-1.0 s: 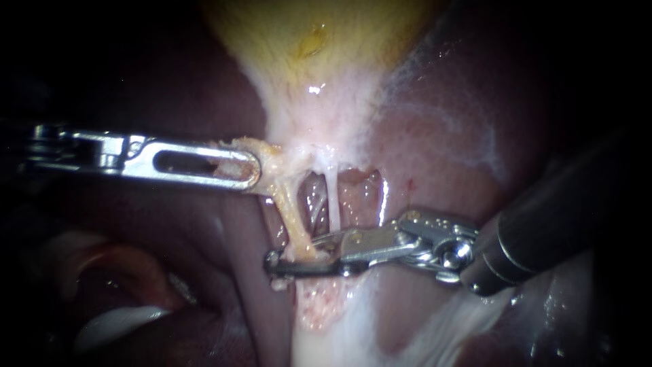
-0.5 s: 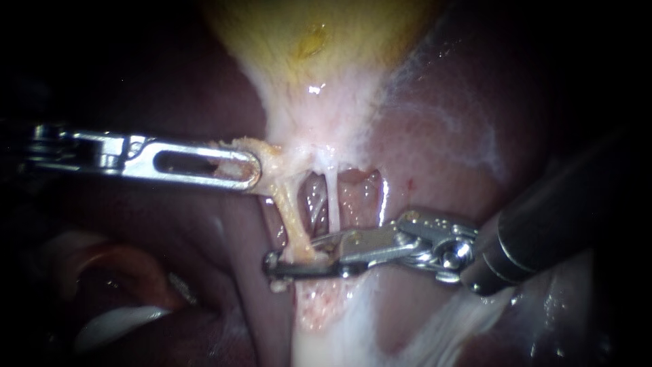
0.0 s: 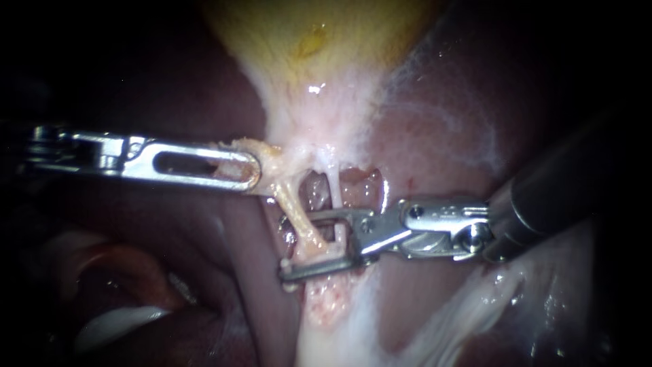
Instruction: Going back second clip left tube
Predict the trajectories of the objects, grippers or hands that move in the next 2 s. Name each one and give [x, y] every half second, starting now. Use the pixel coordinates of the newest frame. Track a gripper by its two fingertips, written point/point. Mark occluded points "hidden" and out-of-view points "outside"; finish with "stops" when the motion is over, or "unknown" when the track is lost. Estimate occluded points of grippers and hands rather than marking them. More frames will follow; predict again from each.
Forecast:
white surgical clip: [313, 259] [310, 259] [294, 260] stops
right gripper: [287, 223]/[281, 275] [308, 225]/[300, 286] [312, 219]/[313, 278] [336, 206]/[339, 267] [381, 186]/[384, 250]

